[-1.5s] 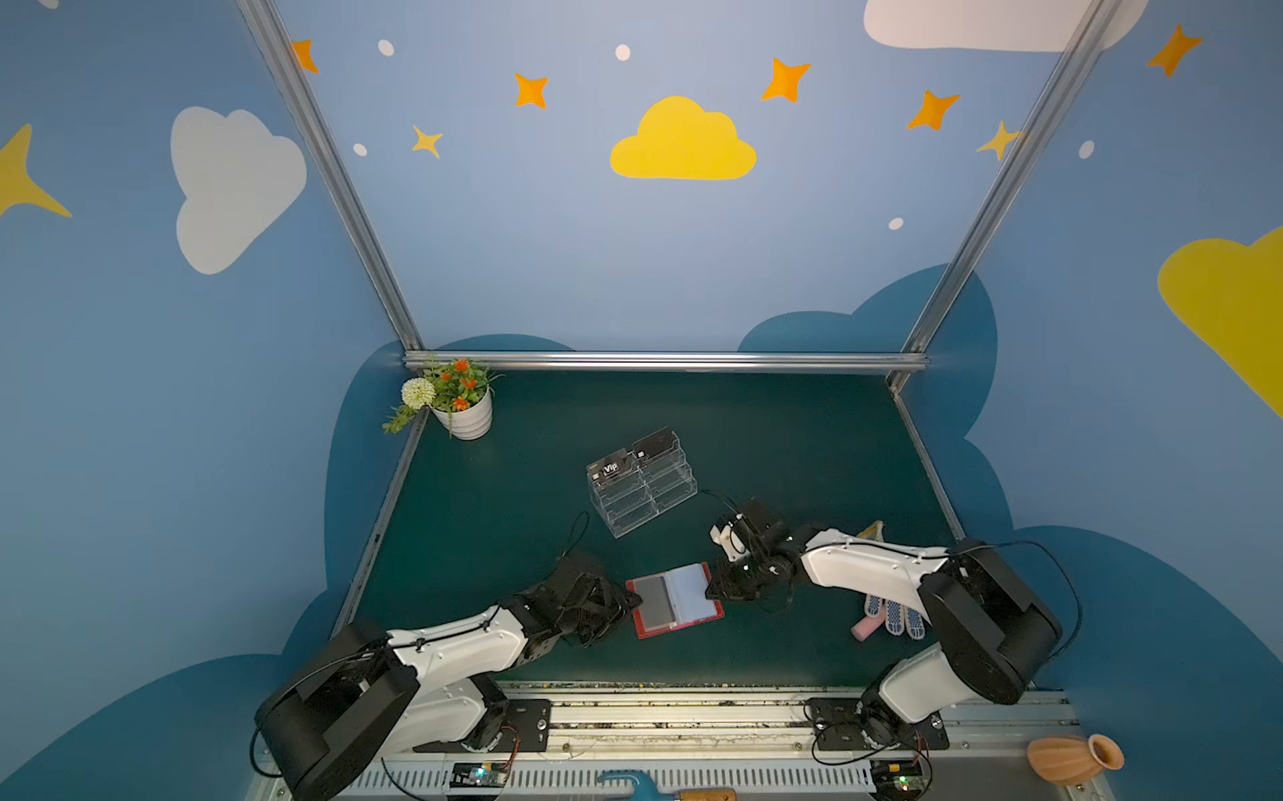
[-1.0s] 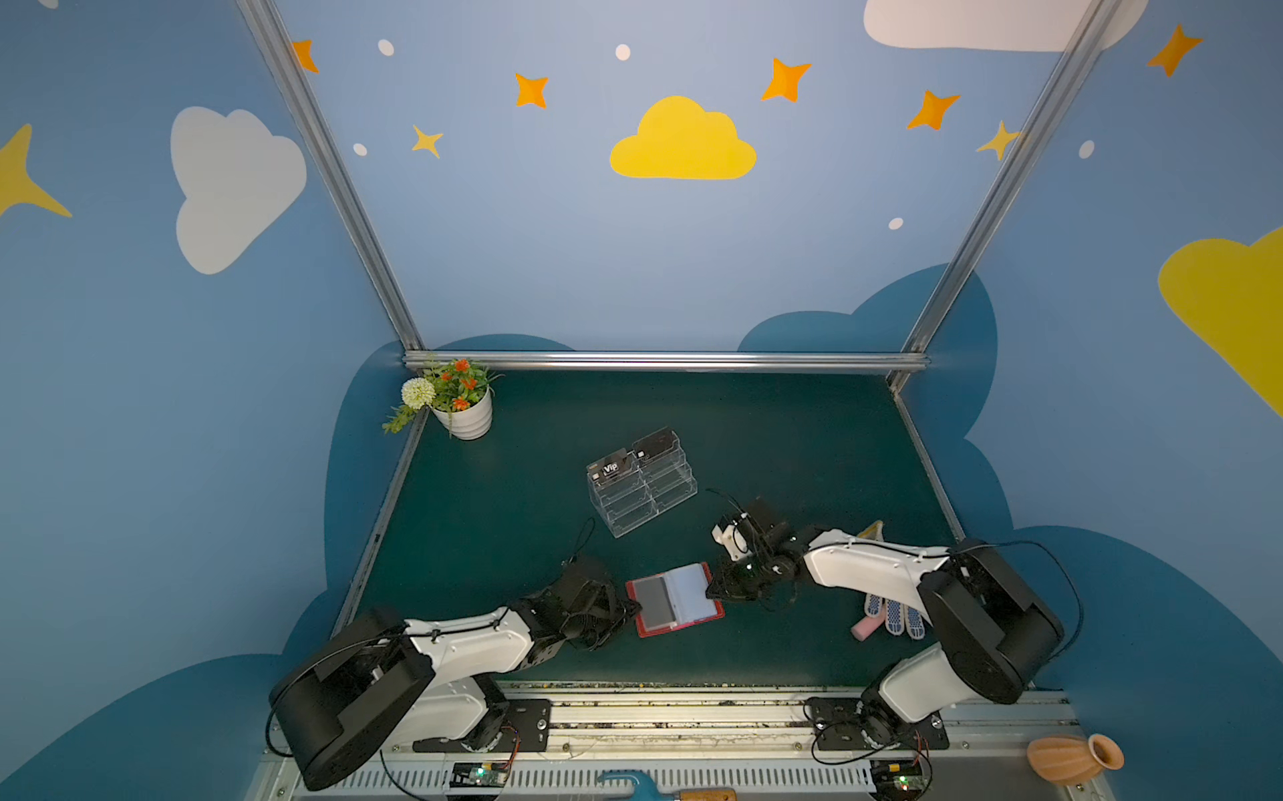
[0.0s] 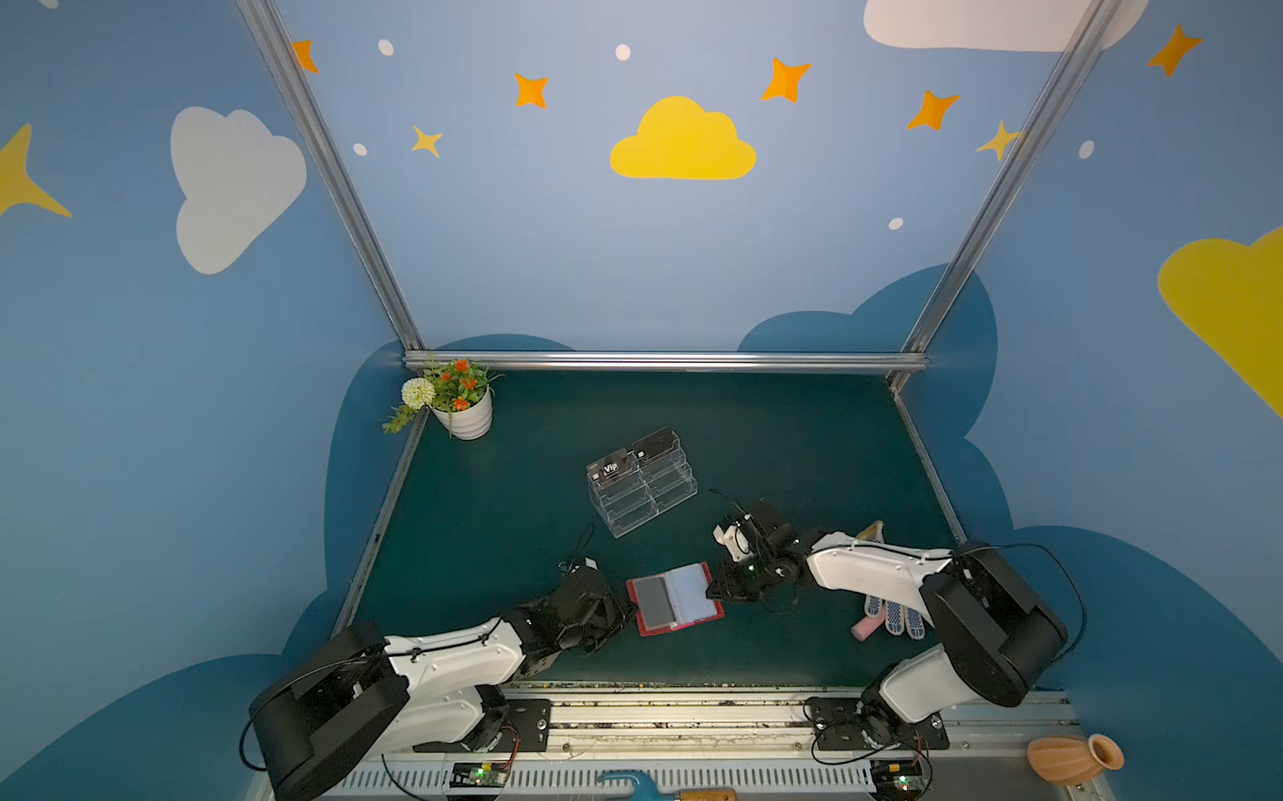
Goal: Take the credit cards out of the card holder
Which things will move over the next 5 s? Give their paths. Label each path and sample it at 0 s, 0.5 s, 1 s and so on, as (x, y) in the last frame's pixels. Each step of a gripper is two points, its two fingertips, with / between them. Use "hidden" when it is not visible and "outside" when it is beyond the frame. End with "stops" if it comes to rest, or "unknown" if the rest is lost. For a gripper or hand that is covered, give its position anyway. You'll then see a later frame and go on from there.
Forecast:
red card holder: (676, 599) (681, 597) (686, 596) (688, 594) (686, 593) (716, 589) stops
dark credit card: (654, 601) (667, 598) (680, 595) (689, 592) (694, 589) (718, 585) stops
left gripper: (634, 613)/(631, 605) (647, 606)/(644, 597) (660, 599)/(656, 589) (658, 600)/(654, 589) (635, 613)/(631, 599) (649, 579)/(639, 555) (696, 577)/(688, 553) (710, 579)/(703, 562) (713, 584)/(708, 572) stops
right gripper: (708, 595)/(710, 587) (708, 595)/(710, 587) (709, 595)/(711, 587) (712, 594)/(714, 586) (720, 593)/(720, 585) (746, 583)/(746, 575) (774, 575)/(774, 559) (756, 570)/(756, 559) (737, 574)/(737, 566) stops

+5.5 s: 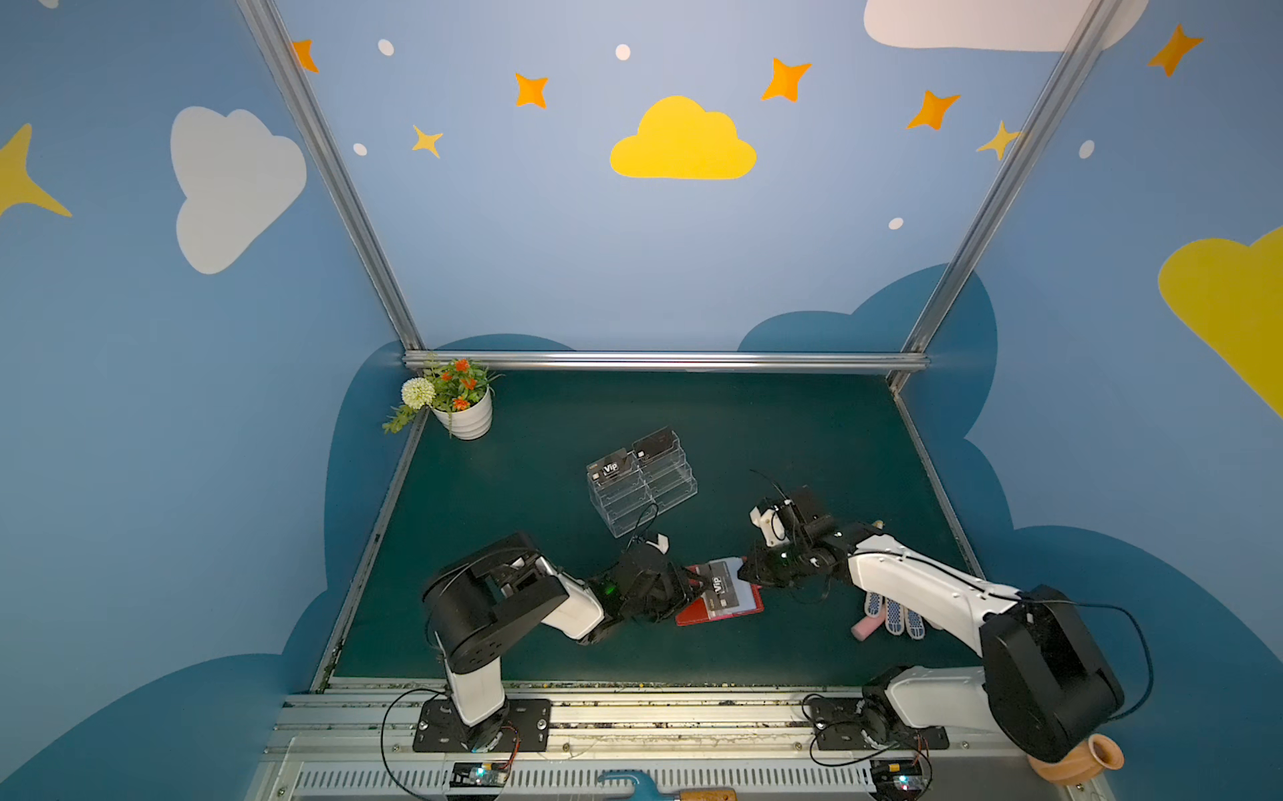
dark credit card: (720, 587) (717, 587) (712, 588) (709, 589) (708, 589) (698, 589) (684, 577) (655, 539) (609, 481) (597, 448) (595, 426)
left gripper: (710, 589)/(706, 577) (707, 590)/(702, 577) (705, 590)/(701, 579) (704, 589)/(702, 582) (704, 589)/(702, 583) (694, 589)/(692, 583) (680, 579)/(678, 573) (652, 540)/(650, 534) (608, 482)/(606, 476) (597, 450)/(595, 444) (595, 428)/(595, 422)
right gripper: (740, 579)/(740, 571) (730, 584)/(730, 576) (724, 587)/(724, 579) (721, 587)/(721, 579) (719, 587)/(719, 579) (718, 587)/(718, 579) (720, 581)/(720, 573) (716, 559)/(716, 551) (700, 528)/(700, 520) (691, 509)/(691, 501) (686, 493)/(686, 485)

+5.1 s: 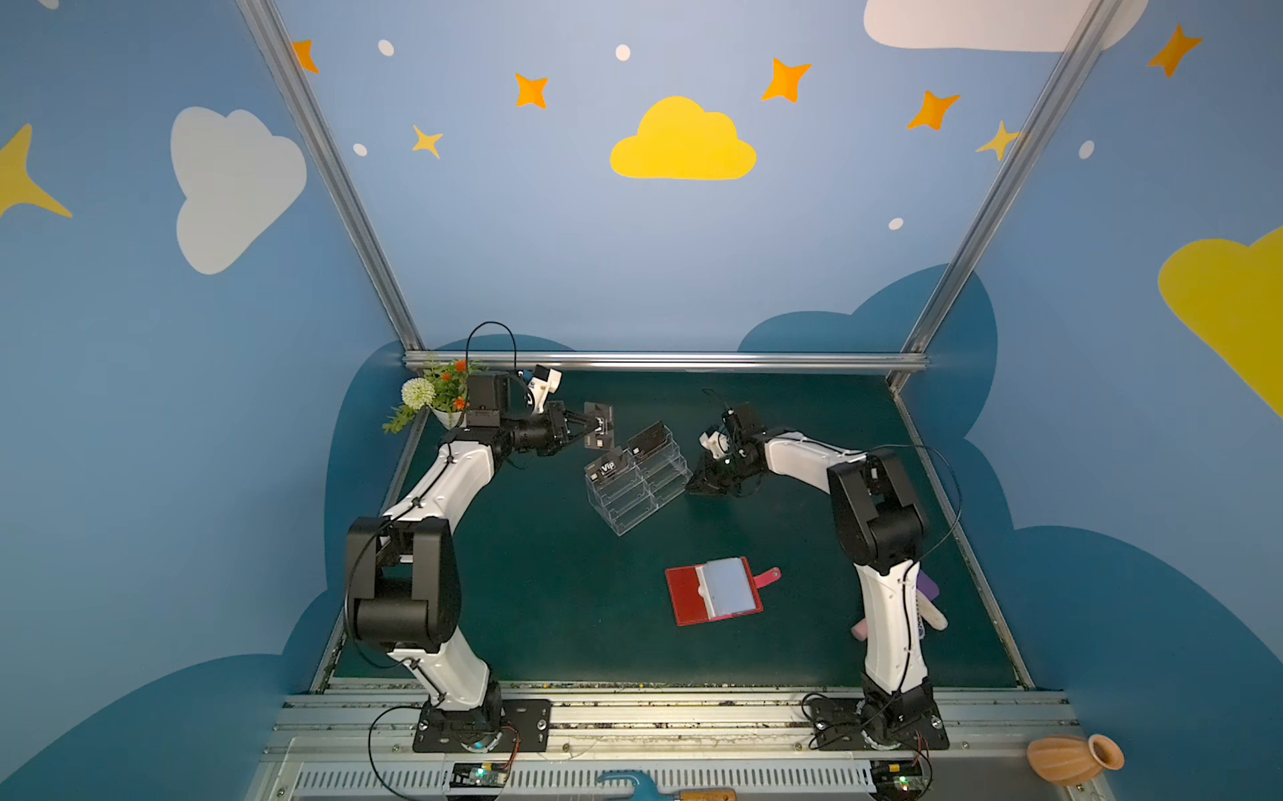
dark credit card: (597, 425) (595, 420) (591, 428) (588, 437) (588, 442) (592, 447) (597, 453) stops
left gripper: (597, 427)/(597, 421) (593, 422)/(593, 416) (590, 429)/(590, 423) (588, 437)/(588, 431) (587, 442)/(588, 436) (590, 447)/(592, 441) (595, 451)/(597, 445) (599, 449)/(601, 443) (599, 453)/(601, 447) (601, 463)/(603, 457) (605, 465)/(608, 458)
right gripper: (688, 491)/(688, 483) (702, 496)/(702, 488) (709, 502)/(709, 494) (710, 506)/(710, 498) (712, 511)/(712, 503) (715, 516)/(715, 508) stops

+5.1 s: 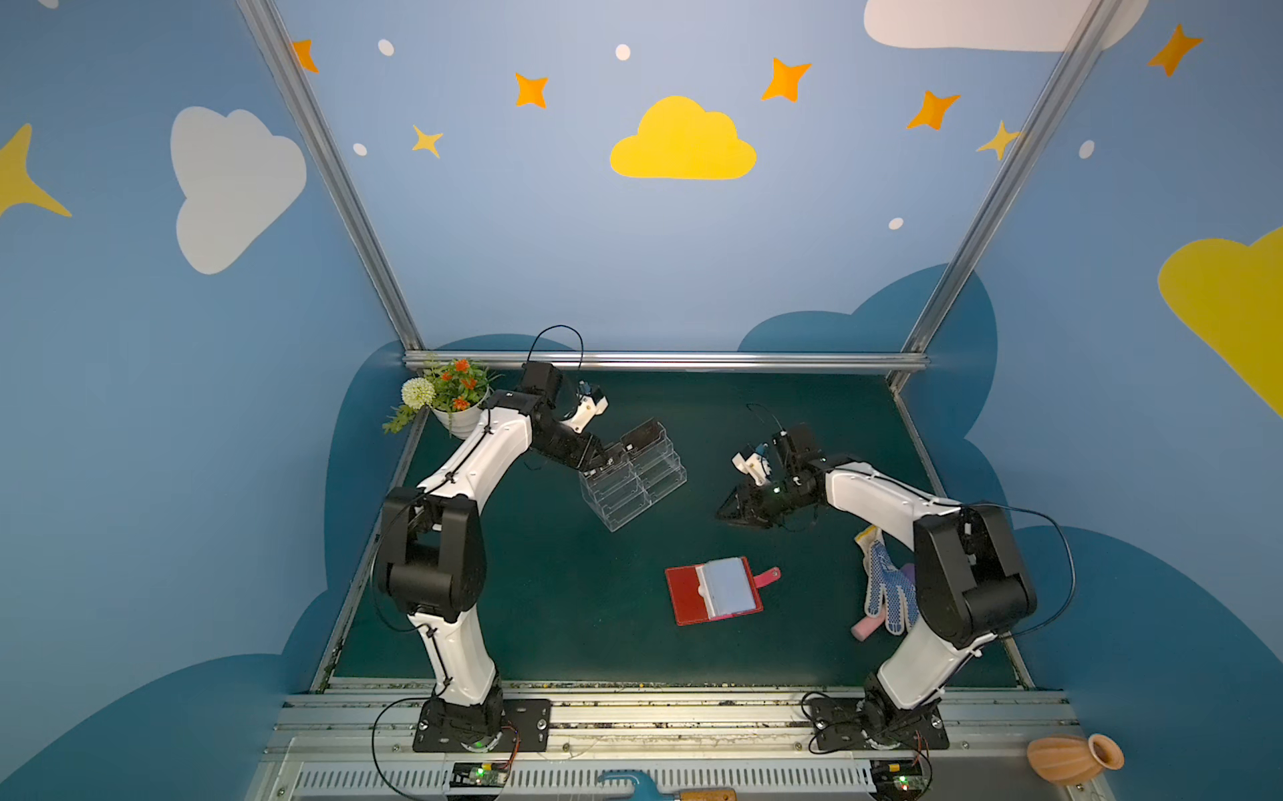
left gripper: (605, 465)/(609, 457) (586, 431)/(585, 416) (561, 449)/(567, 413) (540, 514)/(534, 471) (537, 525)/(526, 492) (533, 518)/(519, 492) (528, 506)/(512, 482) (527, 502)/(512, 475) (526, 508)/(515, 483) stops
right gripper: (718, 519)/(718, 511) (719, 517)/(719, 509) (736, 517)/(736, 503) (786, 552)/(781, 526) (799, 564)/(795, 535) (806, 546)/(807, 519) (815, 527)/(819, 501) (815, 517)/(821, 490) stops

